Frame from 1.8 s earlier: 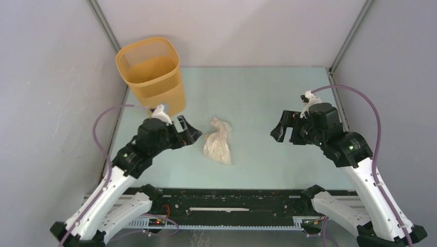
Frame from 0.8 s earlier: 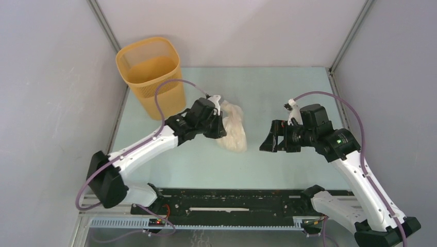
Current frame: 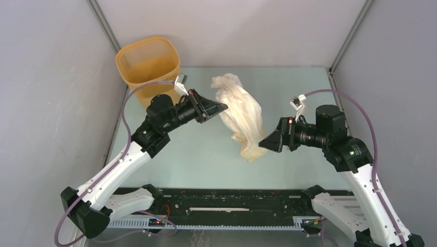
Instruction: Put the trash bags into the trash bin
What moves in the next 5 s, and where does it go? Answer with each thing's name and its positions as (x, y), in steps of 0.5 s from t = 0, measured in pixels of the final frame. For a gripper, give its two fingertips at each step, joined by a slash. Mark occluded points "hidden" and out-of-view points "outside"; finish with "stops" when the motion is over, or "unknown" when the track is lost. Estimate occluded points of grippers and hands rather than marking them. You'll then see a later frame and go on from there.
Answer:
translucent plastic trash bag: (242, 117) (236, 124) (231, 129) (244, 139) (254, 146) (252, 146) (252, 145) (251, 144) (250, 145) (235, 148) (220, 147)
robot's left gripper: (226, 105)/(226, 105) (219, 108)/(219, 108) (202, 104)/(202, 104) (209, 139)/(224, 139) (238, 159)/(254, 167) (238, 159)/(252, 168) (236, 160)/(248, 167) (227, 156)/(237, 164) (235, 158)/(245, 163) (227, 141)/(227, 141) (205, 129)/(205, 129)
robot's right gripper: (260, 143)/(271, 140) (256, 143)/(269, 141) (255, 138)/(255, 138) (256, 137)/(256, 137) (255, 135)/(255, 135) (255, 130)/(255, 130) (254, 123)/(254, 123) (253, 122)/(253, 122) (253, 121)/(253, 121) (253, 121)/(255, 126) (248, 136)/(264, 133)

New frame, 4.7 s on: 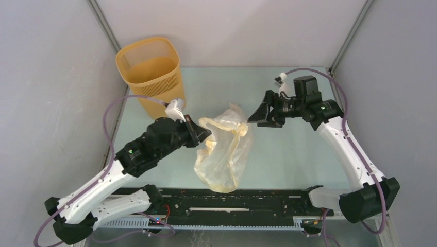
translucent plastic trash bag: (223, 150) (222, 144) (227, 138) (228, 137) (227, 142) (229, 141) (235, 140) (233, 141) (232, 143) (231, 143) (229, 147)
robot's left gripper: (210, 132)/(210, 132) (206, 127)/(206, 127) (218, 115)/(218, 115) (218, 115)/(218, 115) (217, 117)/(217, 117) (191, 123)/(203, 122) (209, 143)/(222, 147) (228, 133)/(245, 140) (218, 127)/(218, 127) (223, 118)/(223, 118) (218, 117)/(218, 117)
robot's right gripper: (248, 121)/(257, 125) (254, 131)/(271, 130) (241, 140)/(257, 143) (240, 150)/(258, 148) (242, 142)/(242, 142) (248, 133)/(248, 133) (246, 121)/(246, 121) (243, 116)/(243, 116) (246, 121)/(251, 123) (238, 151)/(255, 148) (262, 155)/(262, 155)

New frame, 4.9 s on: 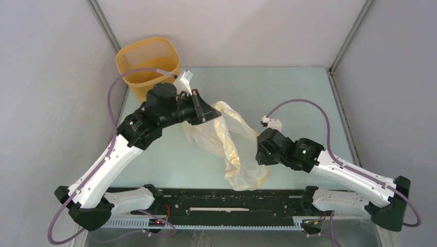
translucent plastic trash bag: (228, 143) (232, 141) (235, 135) (239, 130) (231, 138) (226, 143) (227, 140) (228, 137) (231, 131) (257, 140) (280, 150)
robot's left gripper: (220, 113)/(220, 113) (238, 72)/(238, 72) (213, 131)/(213, 131) (205, 100)/(205, 100) (201, 128)/(201, 128) (223, 124)/(223, 124) (244, 125)/(244, 125) (254, 111)/(254, 111) (210, 97)/(220, 89) (157, 68)/(172, 62) (163, 59)/(182, 54)
robot's right gripper: (258, 157)/(264, 156) (256, 86)/(256, 86) (260, 140)/(260, 140) (256, 123)/(256, 123) (254, 150)/(254, 150) (252, 150)/(252, 150) (240, 147)/(255, 145) (232, 139)/(248, 137) (247, 135)/(247, 135) (273, 137)/(273, 137) (296, 141)/(296, 141)

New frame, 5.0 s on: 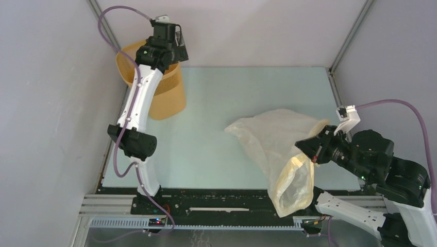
translucent plastic trash bag: (282, 151) (291, 157) (299, 161) (305, 155) (305, 140) (291, 110) (303, 113) (319, 122) (303, 115) (250, 92) (201, 73)
orange trash bin: (152, 76) (153, 79) (155, 82) (173, 95) (191, 106) (192, 106) (197, 109) (202, 112) (207, 114) (209, 116) (211, 117)
robot's left gripper: (163, 59)/(181, 55) (169, 63)/(183, 59) (182, 68)/(183, 68) (213, 98)/(214, 98) (221, 109)/(235, 112) (188, 92)/(210, 92) (219, 99)/(238, 103) (231, 112)/(231, 112) (238, 118)/(243, 120) (184, 109)/(197, 111) (168, 125)/(178, 126)
robot's right gripper: (296, 142)/(296, 142) (309, 151)/(309, 151) (312, 154)/(312, 154) (314, 139)/(314, 139) (320, 116)/(320, 116) (307, 73)/(307, 73) (339, 83)/(339, 83) (356, 92)/(356, 92) (348, 80)/(348, 80) (311, 30)/(311, 30) (242, 23)/(242, 23)

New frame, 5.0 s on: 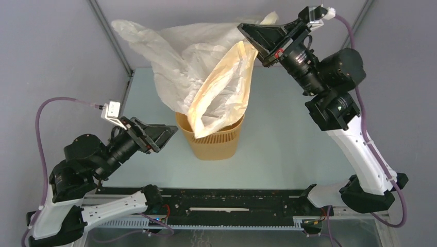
translucent plastic trash bag: (201, 73) (231, 93) (239, 107) (245, 118) (234, 113) (220, 105) (216, 105) (222, 122) (238, 113) (248, 116) (246, 122)
orange trash bin: (211, 117) (211, 117) (211, 117) (211, 117) (211, 117) (211, 117) (214, 123) (228, 140) (233, 116) (247, 118) (247, 118)
robot's left gripper: (168, 125)/(178, 126) (156, 110)/(169, 111) (177, 82)/(190, 76) (212, 111)/(224, 107) (205, 106)/(221, 102) (167, 116)/(185, 111) (182, 125)/(184, 124) (192, 128)/(194, 128) (201, 112)/(203, 112) (203, 105)/(217, 100) (230, 89)/(244, 93)
robot's right gripper: (242, 24)/(242, 24) (278, 64)/(278, 64) (274, 79)/(274, 79) (266, 78)/(266, 78) (237, 81)/(237, 81) (211, 72)/(211, 72) (213, 55)/(213, 55) (214, 85)/(214, 85) (242, 81)/(242, 81) (244, 88)/(244, 88) (239, 93)/(239, 93)

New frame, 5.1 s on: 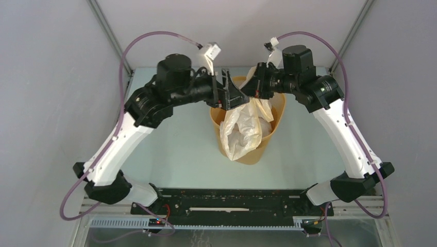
translucent plastic trash bag: (246, 123) (245, 123) (243, 106) (241, 102) (240, 102) (243, 108) (243, 111) stops
robot's left gripper: (233, 93)/(248, 98) (238, 106)/(238, 106) (233, 82)/(233, 82) (227, 79)/(227, 79) (219, 77)/(219, 77) (211, 100)/(211, 100) (205, 109)/(207, 106) (203, 112)/(203, 112) (204, 121)/(204, 121) (196, 120)/(203, 116) (186, 87)/(200, 85)
robot's right gripper: (239, 93)/(239, 93) (238, 94)/(244, 95) (254, 103)/(267, 105) (251, 102)/(263, 107) (247, 105)/(247, 105) (268, 134)/(268, 134) (269, 143)/(273, 144) (272, 145)/(273, 145) (281, 142)/(281, 142) (278, 138)/(290, 140) (283, 115)/(298, 113)

